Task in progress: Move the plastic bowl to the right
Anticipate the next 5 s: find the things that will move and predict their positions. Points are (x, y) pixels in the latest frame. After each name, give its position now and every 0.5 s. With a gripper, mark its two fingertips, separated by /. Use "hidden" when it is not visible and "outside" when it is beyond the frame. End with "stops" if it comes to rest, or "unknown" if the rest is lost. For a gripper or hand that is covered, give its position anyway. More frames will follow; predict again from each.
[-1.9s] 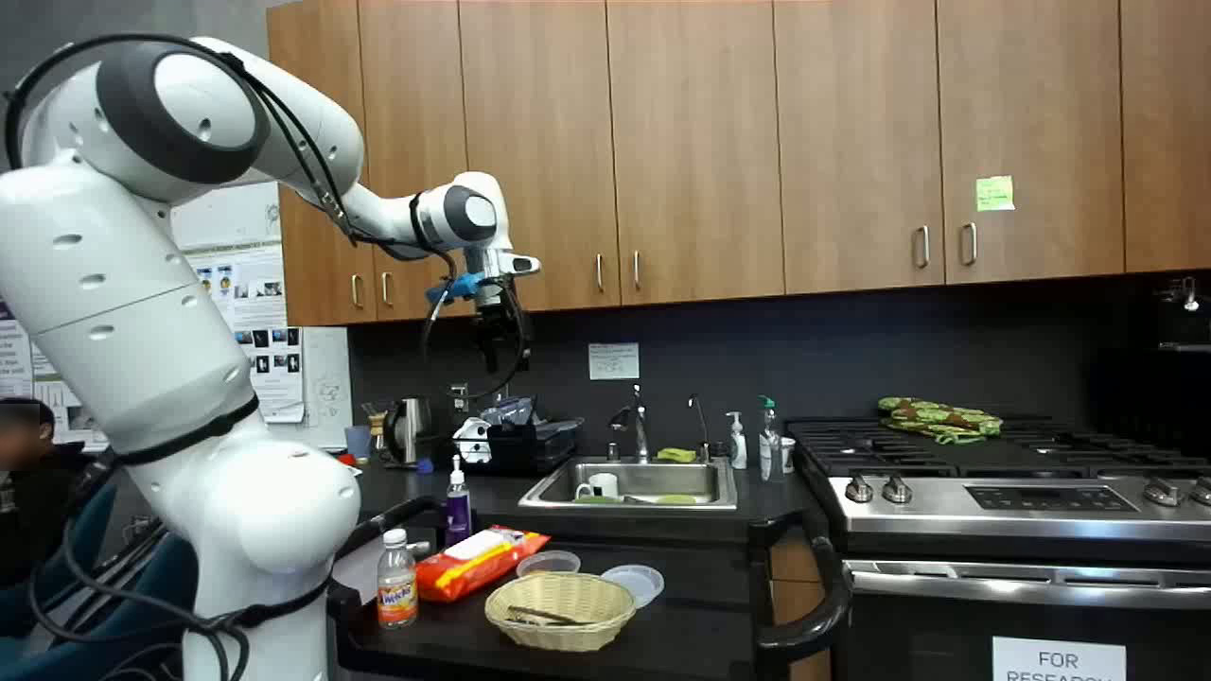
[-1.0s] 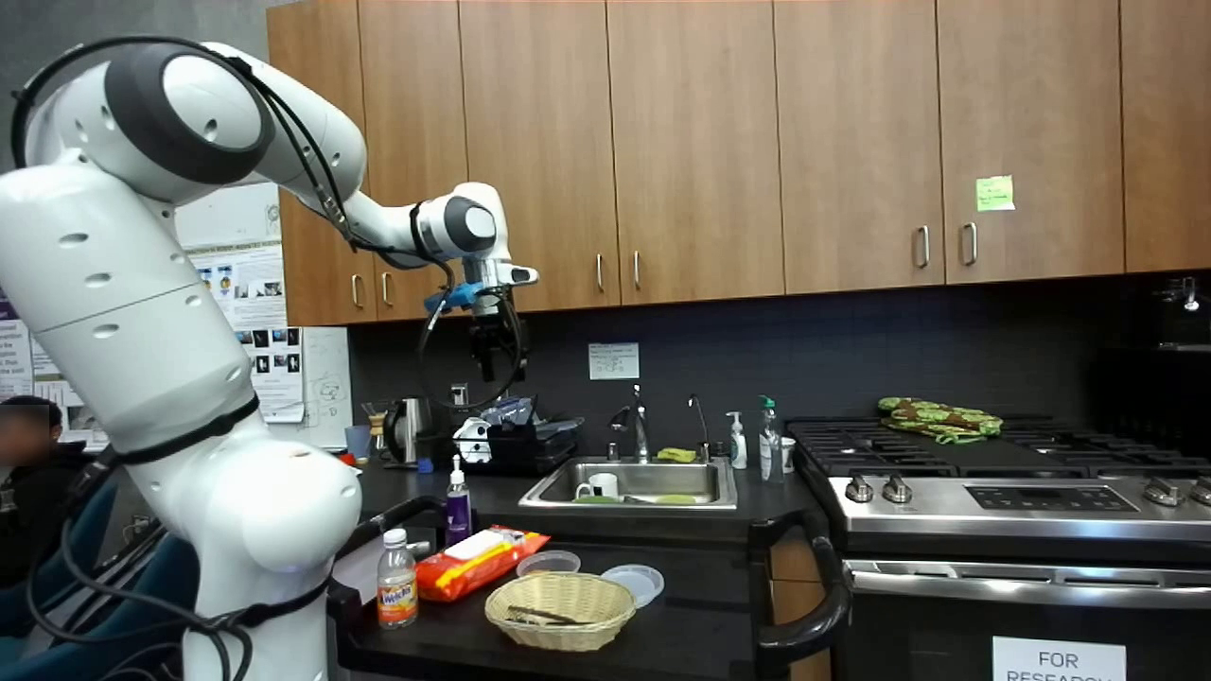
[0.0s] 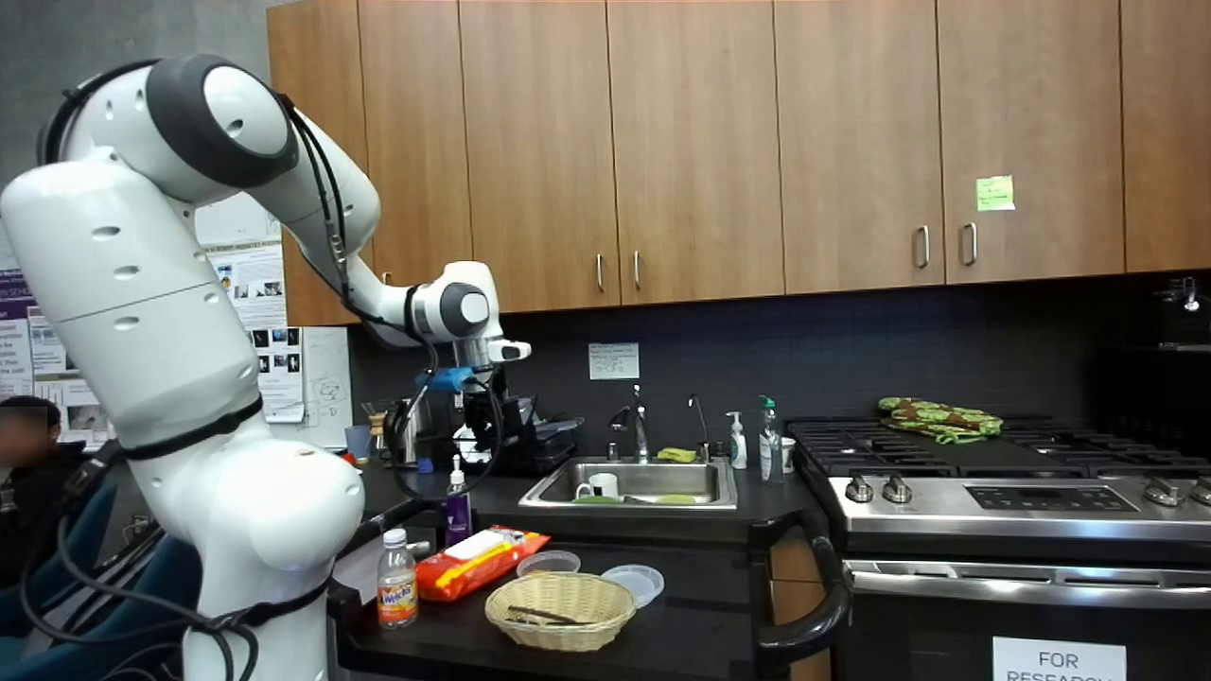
gripper: (512, 457)/(486, 452) (502, 488)/(476, 480) (499, 511)/(474, 503) (500, 513)/(475, 505) (502, 514)/(477, 506) (524, 528)/(496, 519) (526, 552)/(498, 541) (531, 563)/(506, 553) (529, 562)/(520, 559) (533, 557)/(531, 556) (548, 545)/(546, 545)

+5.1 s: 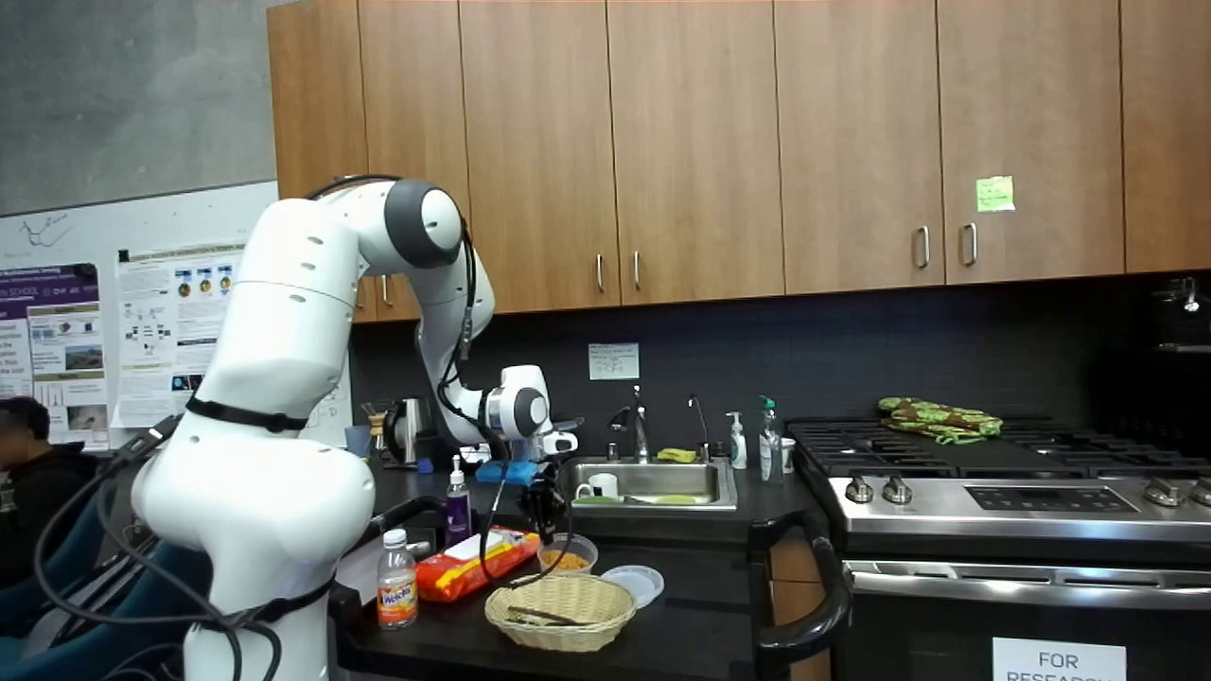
clear plastic bowl with orange food: (568, 556) (584, 549) (603, 547) (625, 533) (640, 530) (652, 528) (661, 528) (670, 529) (670, 541) (668, 554) (668, 552)
gripper: (549, 543)/(548, 542) (565, 535)/(564, 535) (586, 534)/(584, 534) (607, 517)/(606, 517) (624, 511)/(622, 511) (632, 514)/(630, 514) (642, 514)/(641, 514) (651, 512)/(650, 512) (653, 523)/(652, 523) stops

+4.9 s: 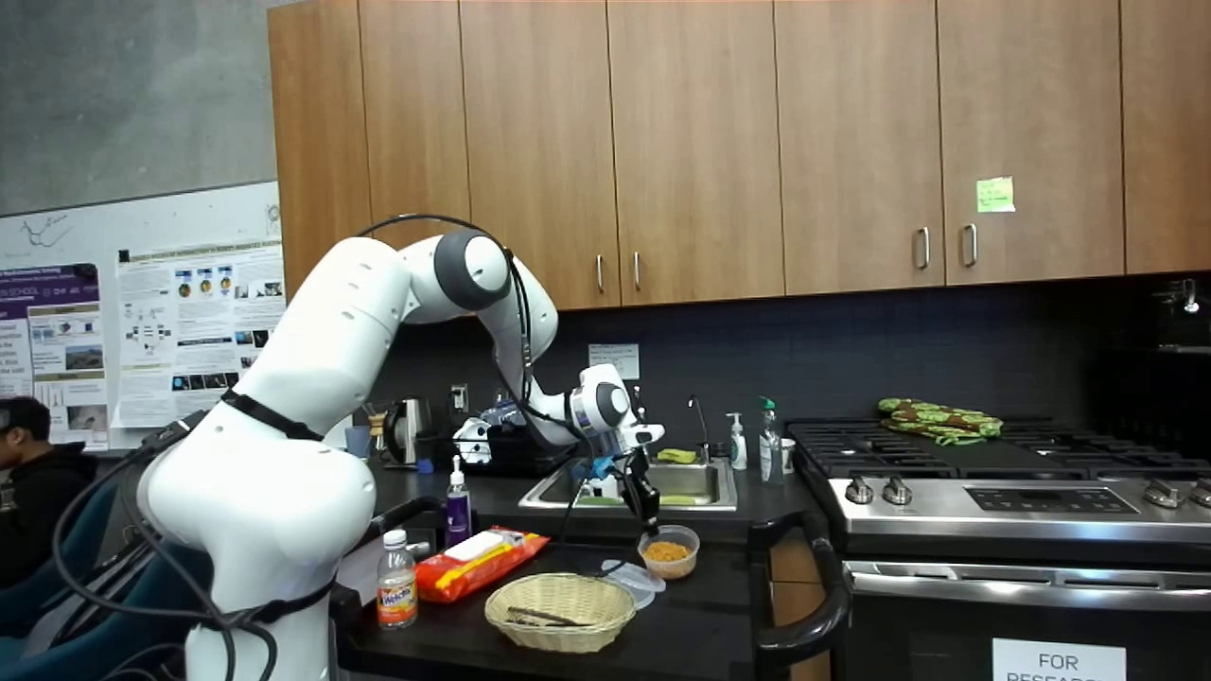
gripper: (655, 533)/(654, 533) (657, 526)/(656, 526) (653, 528)/(652, 527) (654, 529)/(649, 523) (634, 525)/(614, 518) (612, 546)/(588, 536) (624, 555)/(601, 543) (633, 549)/(612, 537) (640, 549)/(624, 538) (646, 548)/(634, 537) (651, 548)/(645, 538)

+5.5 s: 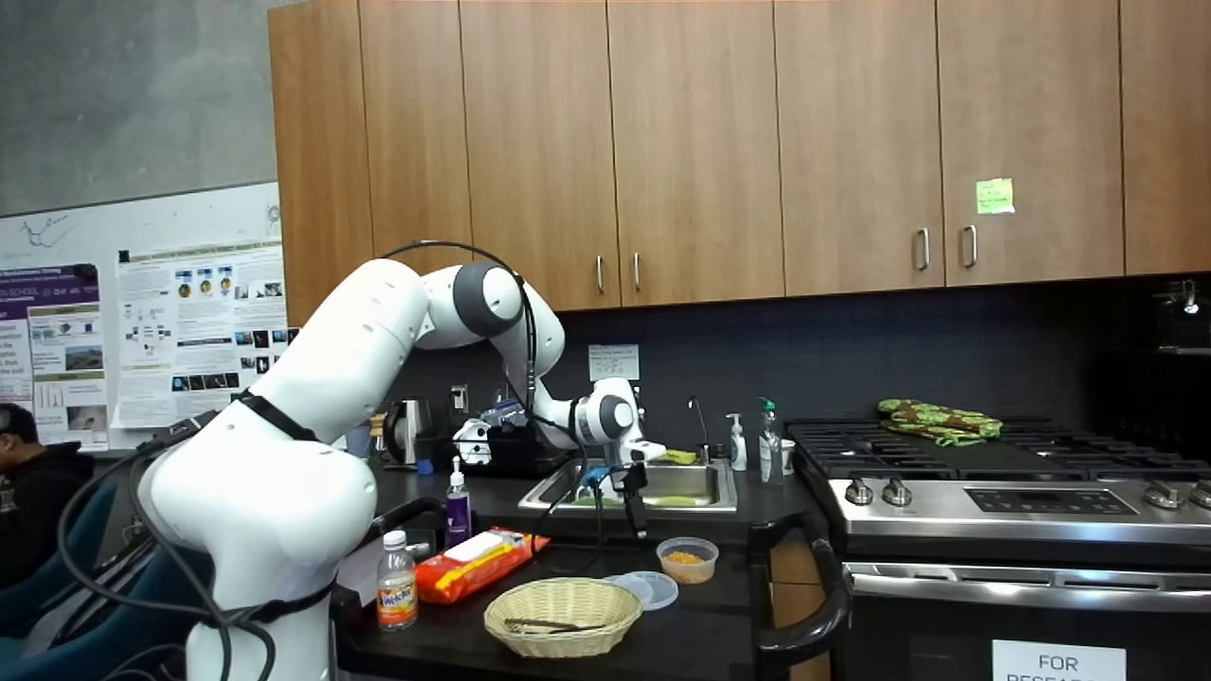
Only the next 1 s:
gripper: (645, 546)/(640, 536) (621, 522)/(612, 513) (578, 497)/(556, 490)

